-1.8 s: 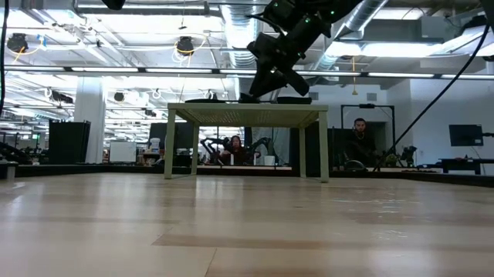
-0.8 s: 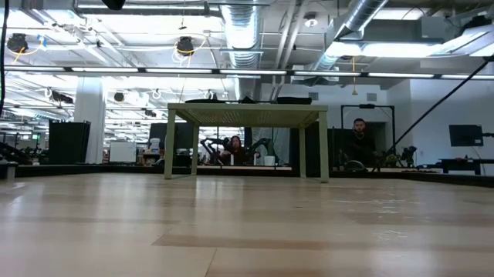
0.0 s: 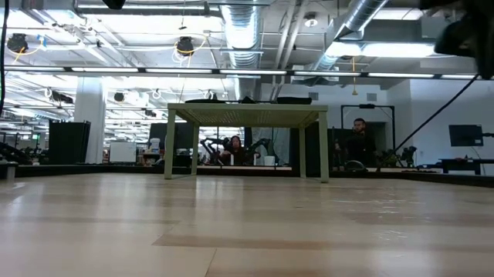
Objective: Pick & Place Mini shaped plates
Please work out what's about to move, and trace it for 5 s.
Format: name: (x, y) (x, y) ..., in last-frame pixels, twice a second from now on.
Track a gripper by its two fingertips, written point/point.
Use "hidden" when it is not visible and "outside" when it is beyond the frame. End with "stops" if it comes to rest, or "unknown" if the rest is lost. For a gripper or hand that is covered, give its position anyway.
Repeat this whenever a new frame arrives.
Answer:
robot's right gripper: outside/(491, 75) outside outside outside outside outside outside (469, 166)/(465, 166) (320, 87)/(320, 87) (411, 84)/(405, 84) (475, 97)/(474, 97)

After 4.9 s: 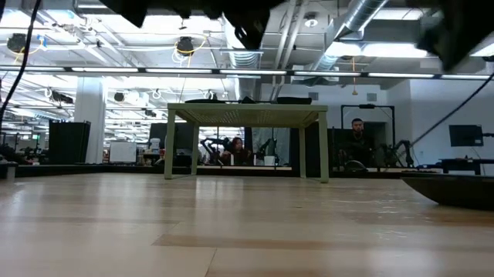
small black shaped plate: (465, 191) (458, 191) (365, 187) (278, 184) (278, 184) (278, 184) (285, 185) (285, 185) (284, 185) (276, 149) (244, 73)
robot's left gripper: outside outside outside (278, 18)/(272, 6) (264, 126)/(252, 122) (285, 172)/(281, 173) (284, 173)/(281, 173) (286, 171)/(281, 175) (278, 178)/(274, 182) (278, 177)/(278, 177) (236, 23)/(236, 23)
robot's right gripper: (449, 67)/(448, 67) outside (415, 183)/(415, 183) (394, 72)/(394, 72) (389, 26)/(389, 26) (370, 67)/(370, 67) (371, 71)/(371, 71) stops

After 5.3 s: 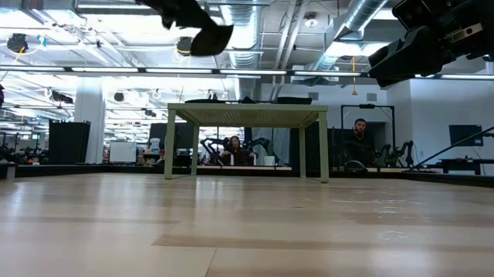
small black shaped plate: (211, 41) (208, 73) (206, 89) (203, 99) stops
robot's left gripper: (217, 26)/(217, 26) (219, 61)/(219, 61) (221, 77)/(221, 77) (215, 79)/(222, 78) (232, 38)/(237, 35) outside (126, 27)/(125, 20) (123, 50)/(121, 44) (124, 56)/(122, 51) stops
robot's right gripper: (371, 70)/(371, 70) (371, 70)/(371, 70) (371, 71)/(371, 71) (371, 71)/(371, 71) (371, 72)/(371, 72) (369, 20)/(369, 20) (393, 40)/(393, 40) (396, 65)/(396, 65) (392, 75)/(392, 75) stops

